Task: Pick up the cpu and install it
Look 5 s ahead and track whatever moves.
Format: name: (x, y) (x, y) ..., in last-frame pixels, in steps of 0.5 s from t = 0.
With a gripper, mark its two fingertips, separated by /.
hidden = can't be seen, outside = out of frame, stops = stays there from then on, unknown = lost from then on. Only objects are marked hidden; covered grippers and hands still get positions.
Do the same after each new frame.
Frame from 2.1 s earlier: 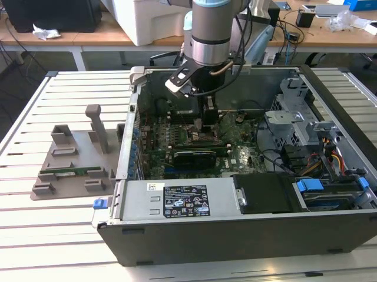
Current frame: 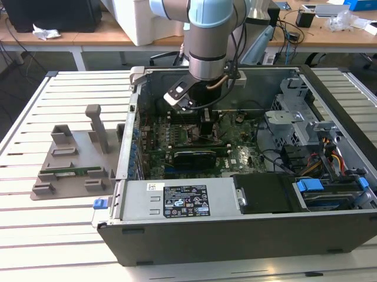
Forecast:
gripper: (200, 140)/(198, 129) (200, 140)/(198, 129) (200, 140)/(198, 129) (201, 141)/(198, 127) (202, 140)/(199, 126) (203, 139)/(200, 125) (203, 139)/(200, 125) (203, 138)/(200, 124) (203, 134)/(201, 123) (203, 129)/(201, 122) (203, 114)/(203, 114)

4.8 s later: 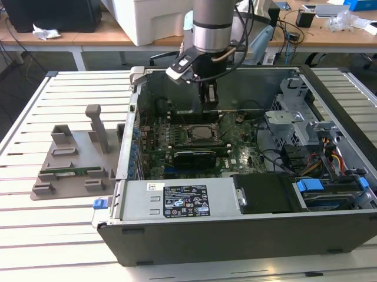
metal CPU socket retention frame: (224, 125) (224, 125) (224, 125) (224, 125) (224, 125) (224, 125) (224, 125) (223, 124) (221, 123) (219, 123) (217, 122)
gripper: (203, 120)/(202, 118) (204, 109)/(203, 109) (204, 105)/(204, 105) (204, 105)/(204, 105) (205, 105)/(205, 105) (218, 105)/(218, 105) (231, 108)/(231, 108) (236, 112)/(236, 112) (235, 115)/(235, 115) (228, 116)/(228, 115) (222, 116)/(222, 116)

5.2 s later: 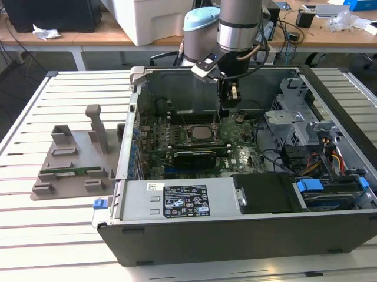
metal CPU socket retention frame: (216, 122) (213, 122) (210, 123) (206, 125) (203, 128) (202, 130) (202, 131) stops
gripper: (221, 116)/(220, 116) (218, 116)/(218, 116) (214, 118)/(214, 118) (202, 123)/(202, 122) (194, 126)/(194, 126) (190, 129)/(190, 129) (188, 130)/(188, 130) (190, 129)/(190, 129) (198, 127)/(198, 127) (204, 128)/(204, 128) (205, 130)/(204, 130)

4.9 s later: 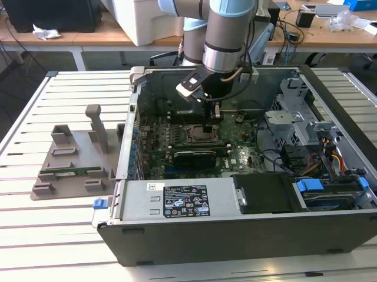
gripper: (204, 131)/(204, 130) (205, 120)/(205, 120) (206, 115)/(206, 115) (206, 115)/(206, 115) (206, 115)/(206, 115) (206, 115)/(206, 115) (207, 115)/(207, 115) (208, 116)/(208, 116) stops

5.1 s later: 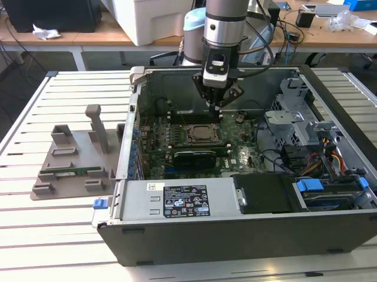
gripper: (211, 116)/(210, 116) (211, 116)/(211, 116) (212, 115)/(212, 115) (212, 112)/(211, 112) (212, 112)/(211, 112) (212, 112)/(211, 112) (212, 113)/(212, 113) (213, 115)/(213, 115) (213, 116)/(213, 116) (213, 116)/(213, 116) (203, 117)/(203, 117)

